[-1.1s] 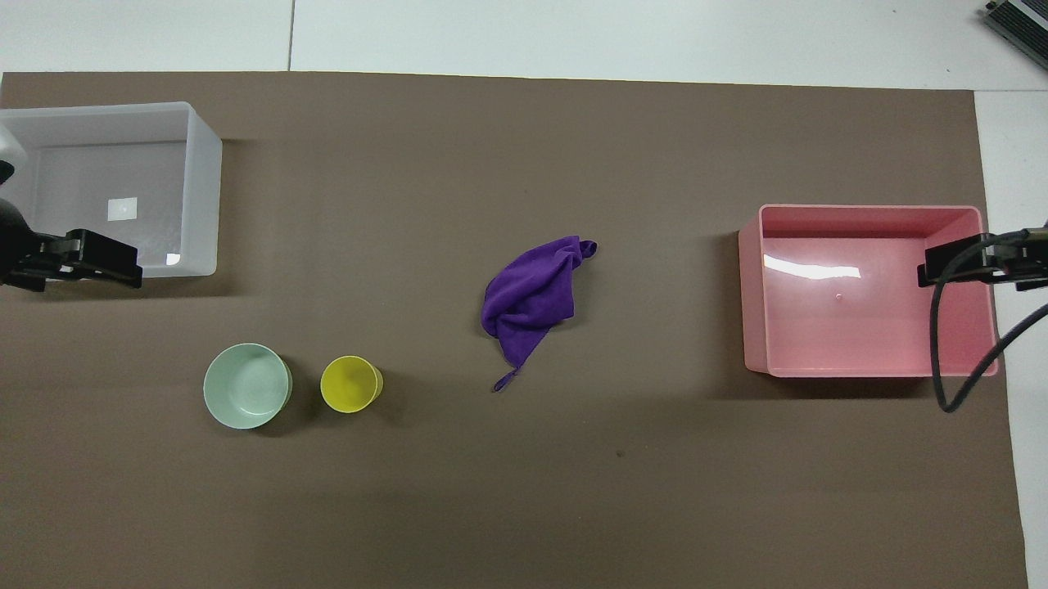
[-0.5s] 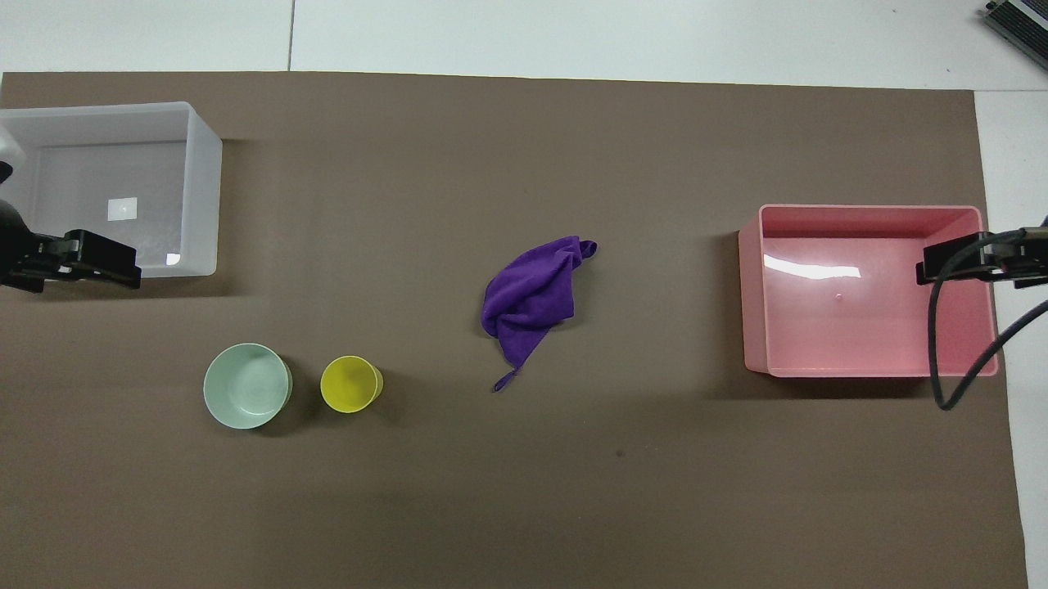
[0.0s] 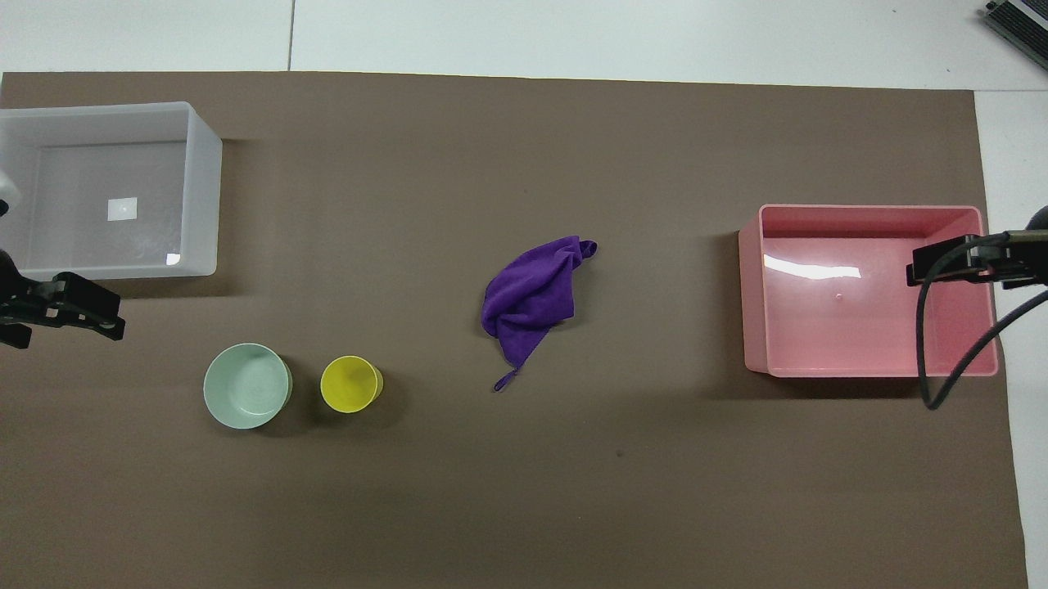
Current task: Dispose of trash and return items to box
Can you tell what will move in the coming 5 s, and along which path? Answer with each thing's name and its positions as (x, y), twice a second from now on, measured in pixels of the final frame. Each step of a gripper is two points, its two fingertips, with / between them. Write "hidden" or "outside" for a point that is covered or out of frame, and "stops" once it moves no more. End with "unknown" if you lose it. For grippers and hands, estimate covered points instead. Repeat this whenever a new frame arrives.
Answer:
mint green bowl: (247, 386) (247, 386) (247, 386) (249, 387) (206, 361) (119, 304) (75, 215) (104, 198) (131, 203) (133, 203) hidden
purple cloth: (532, 298) (532, 298) (532, 298) (532, 298) (533, 299) (535, 303) (552, 300) (654, 281) (806, 280) (911, 292) (865, 312)
robot's left gripper: (113, 328)/(25, 337) (181, 354)/(110, 356) (228, 383)/(168, 384) (236, 390)/(204, 392) (190, 382)/(188, 382) (79, 309)/(77, 309) (37, 227)/(35, 228) (79, 211)/(78, 212) (112, 200)/(82, 208) (122, 204)/(55, 216) (244, 291)/(175, 297)
robot's right gripper: (1006, 278)/(915, 275) (920, 265)/(834, 263) (710, 255)/(641, 249) (590, 260)/(532, 254) (577, 266)/(525, 262) (558, 274)/(552, 274) (565, 256)/(562, 255) (664, 239)/(661, 238) (840, 231)/(836, 230) (942, 261)/(938, 261) (880, 287)/(877, 287)

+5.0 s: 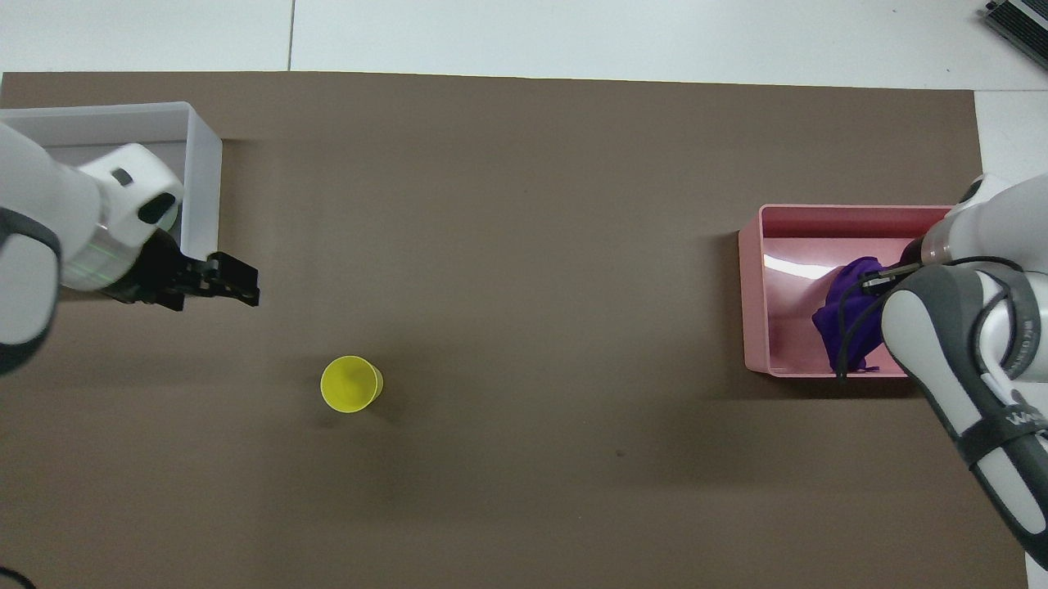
yellow cup: (352, 384) (352, 384) (346, 381) (277, 338) (139, 254) (104, 214) (113, 204) stops
purple cloth: (863, 313) (844, 317) stops
robot's left gripper: (251, 296)/(182, 301) (352, 381)/(295, 376) (330, 379)/(318, 378) (263, 347)/(261, 348) (107, 260)/(105, 261) (44, 206)/(42, 207) (90, 214)/(84, 216) (96, 189)/(52, 202) (89, 199)/(8, 206) (145, 266)/(56, 272) (152, 288)/(61, 292)
robot's right gripper: (878, 288)/(875, 288) (868, 290)/(849, 294) (900, 249)/(829, 252) (901, 244)/(824, 231) (977, 282)/(887, 265) (995, 283)/(905, 278) (1031, 286)/(935, 287) (1019, 275)/(926, 276) stops

